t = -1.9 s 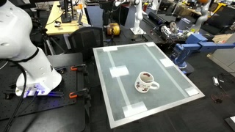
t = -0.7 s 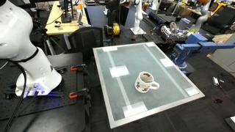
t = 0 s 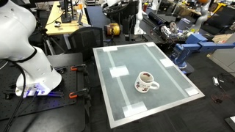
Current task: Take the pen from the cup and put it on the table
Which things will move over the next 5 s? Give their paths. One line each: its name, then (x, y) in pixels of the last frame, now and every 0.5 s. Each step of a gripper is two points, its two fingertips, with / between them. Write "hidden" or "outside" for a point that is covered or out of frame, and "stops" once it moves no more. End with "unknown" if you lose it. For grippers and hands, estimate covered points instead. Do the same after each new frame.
gripper: (129, 40)/(133, 33) (133, 51)/(139, 45) (133, 54)/(139, 48) (135, 57)/(142, 51) (140, 63)/(147, 57) (144, 70)/(151, 64) (146, 73)/(151, 68) (149, 73)/(154, 67) (146, 75)/(152, 69) (144, 77)/(150, 73) (143, 79)/(148, 75)

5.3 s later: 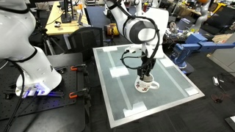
pen with green cap: (145, 82) (145, 82) (145, 82) (145, 82) (145, 82) (145, 82) (145, 82) (145, 82) (146, 82) (150, 78) (155, 71)
gripper: (142, 79)/(147, 75) (142, 80)/(147, 76) (144, 78)/(148, 74) (145, 79)/(149, 75) (145, 81)/(148, 77) (147, 82)/(149, 78) (148, 82)/(150, 78) (149, 82)/(150, 81) (150, 82)/(151, 81) (155, 78)/(156, 76) (161, 71)/(161, 70)

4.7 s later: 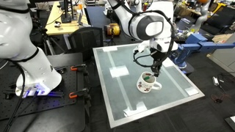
pen with green cap: (151, 76) (158, 69) (160, 57) (150, 48) (138, 42) (132, 44) (126, 45) (122, 45) (121, 45) (118, 46) (115, 49)
gripper: (157, 76)/(157, 75) (164, 67)/(165, 66) (167, 54)/(168, 52) (155, 45)/(156, 44) (142, 40)/(143, 39) (136, 42)/(136, 41) (132, 44)/(132, 44) (127, 44)/(127, 43) (126, 44)/(126, 43) (122, 45)/(122, 44) (119, 48)/(119, 47)

